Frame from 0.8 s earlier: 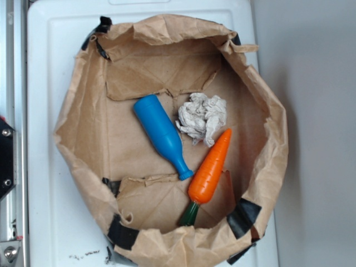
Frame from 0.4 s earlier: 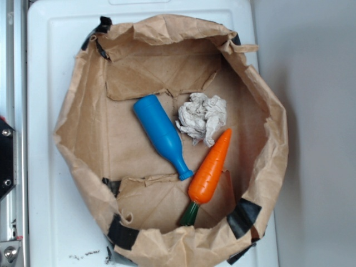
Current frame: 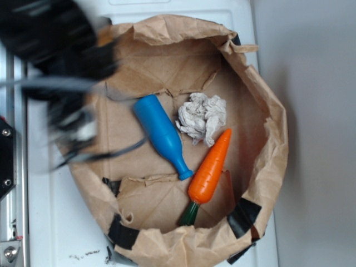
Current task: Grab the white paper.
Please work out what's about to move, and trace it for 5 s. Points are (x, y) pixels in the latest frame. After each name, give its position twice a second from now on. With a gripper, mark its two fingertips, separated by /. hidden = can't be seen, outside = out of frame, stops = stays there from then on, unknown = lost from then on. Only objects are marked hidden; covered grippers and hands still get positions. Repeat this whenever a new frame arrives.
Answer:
black robot gripper: (58, 47)/(67, 123) (48, 50)/(36, 145) (49, 52)/(37, 147) (35, 94)/(22, 184) (70, 91)/(58, 177) (86, 86)/(76, 170) (188, 92)/(170, 156) (190, 90)/(169, 151) (206, 84)/(182, 143) (230, 76)/(206, 135) (239, 72)/(216, 134)

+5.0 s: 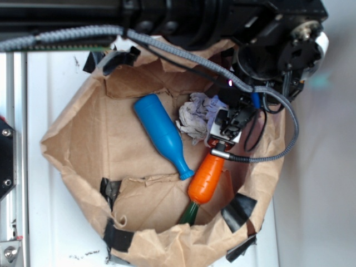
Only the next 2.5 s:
crumpled white paper: (201, 118) (201, 118) (204, 120) (209, 124) (215, 128) (202, 136)
black robot gripper: (239, 72)/(216, 134) (217, 69)/(193, 129) (207, 75)/(184, 128) (213, 95)/(196, 134) (220, 115)/(207, 141) (208, 122)/(195, 149)

